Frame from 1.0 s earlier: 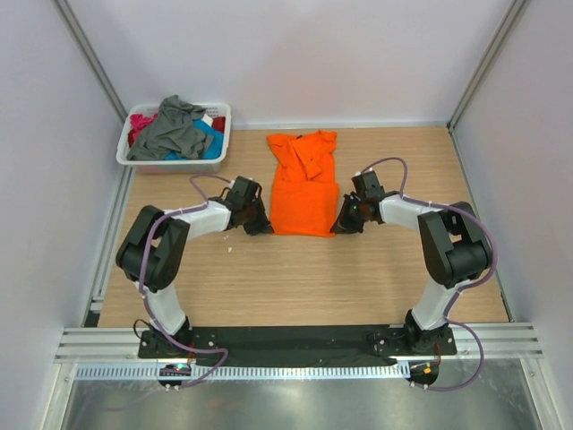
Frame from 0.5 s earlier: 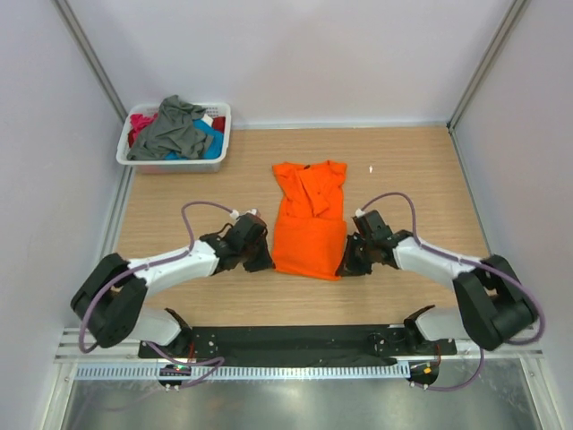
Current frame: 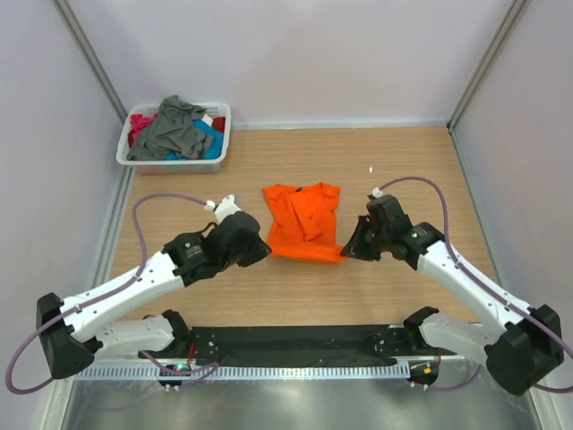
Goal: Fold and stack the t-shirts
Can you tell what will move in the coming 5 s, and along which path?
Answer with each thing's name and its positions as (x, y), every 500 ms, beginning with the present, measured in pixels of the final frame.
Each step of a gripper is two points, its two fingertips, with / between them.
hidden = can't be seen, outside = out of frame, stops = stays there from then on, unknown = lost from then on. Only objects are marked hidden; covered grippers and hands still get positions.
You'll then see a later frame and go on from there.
orange t-shirt: (304, 223) (305, 216) (304, 214) (304, 210) (305, 208) (305, 208) (305, 208) (304, 198) stops
robot's left gripper: (268, 248)/(269, 248) (264, 216)/(265, 216) (265, 202)/(265, 202) (263, 197)/(263, 197) (251, 190)/(268, 174) (271, 180)/(292, 171) (279, 190)/(296, 181) (274, 179)/(291, 169) (275, 169)/(291, 160) (272, 172)/(291, 164) (241, 147)/(270, 139)
robot's right gripper: (344, 253)/(344, 253) (343, 208)/(343, 208) (338, 195)/(338, 195) (331, 187)/(331, 187) (326, 166)/(340, 172) (321, 172)/(335, 178) (317, 181)/(327, 186) (313, 167)/(322, 171) (314, 152)/(323, 158) (314, 150)/(327, 156) (329, 141)/(354, 145)

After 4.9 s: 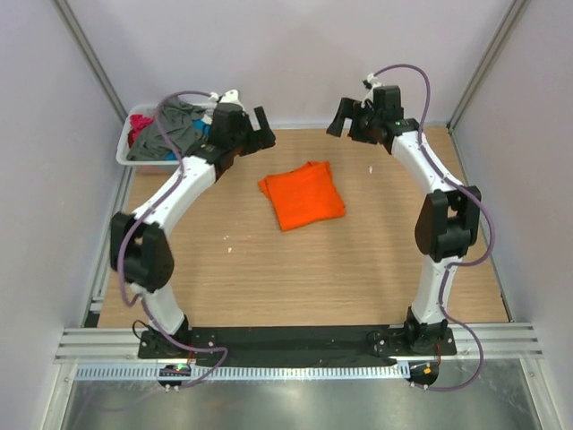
orange t-shirt: (304, 195) (304, 195) (307, 194) (340, 174) (382, 153) (415, 152) (430, 151) stops
robot's left gripper: (246, 145)/(274, 137) (223, 197)/(253, 189) (213, 212)/(243, 203) (209, 215)/(239, 205) (205, 209)/(236, 201) (212, 201)/(243, 194) (219, 198)/(249, 191) (198, 189)/(230, 181) (180, 226)/(210, 213) (175, 237)/(204, 223) (172, 238)/(201, 224)
robot's right gripper: (327, 132)/(352, 137) (323, 187)/(347, 188) (328, 191)/(333, 191) (355, 176)/(355, 176) (411, 157)/(411, 157) (454, 159)/(455, 160) (441, 143)/(469, 145) (481, 74)/(520, 84) (408, 195)/(431, 211) (404, 207)/(424, 224) (405, 207)/(425, 224)

